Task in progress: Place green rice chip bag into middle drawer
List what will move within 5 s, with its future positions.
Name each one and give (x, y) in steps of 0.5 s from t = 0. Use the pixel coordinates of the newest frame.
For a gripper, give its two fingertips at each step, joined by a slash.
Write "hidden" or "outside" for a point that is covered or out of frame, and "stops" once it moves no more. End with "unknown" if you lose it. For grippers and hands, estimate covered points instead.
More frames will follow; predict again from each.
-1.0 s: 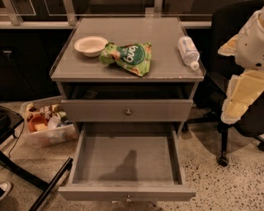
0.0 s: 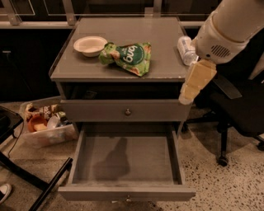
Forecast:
green rice chip bag: (127, 58) (127, 58) (127, 58) (127, 58) (127, 58) (127, 58) (126, 58) (125, 57) (123, 56) (130, 54) (137, 60)
robot gripper: (185, 102)/(183, 91) (160, 92)/(161, 81) (136, 82)/(138, 70) (118, 75)/(122, 61) (115, 71)/(119, 57) (113, 69)/(117, 54) (114, 68)/(118, 53) (115, 67)/(119, 54) (115, 65)/(118, 57) (123, 62)/(125, 55) (129, 68)/(131, 61)

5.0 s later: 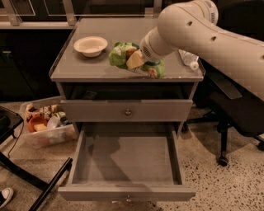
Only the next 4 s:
green rice chip bag: (137, 60) (140, 87) (146, 122) (144, 132) (138, 147) (131, 155) (128, 159) (128, 159) (130, 158)
robot gripper: (129, 68)/(131, 61) (131, 94)/(132, 86) (138, 129)/(139, 120) (136, 138)/(137, 130) (132, 152)/(132, 145) (126, 159)/(127, 152) (123, 163)/(124, 156) (123, 162)/(125, 156) (125, 162)/(127, 155)

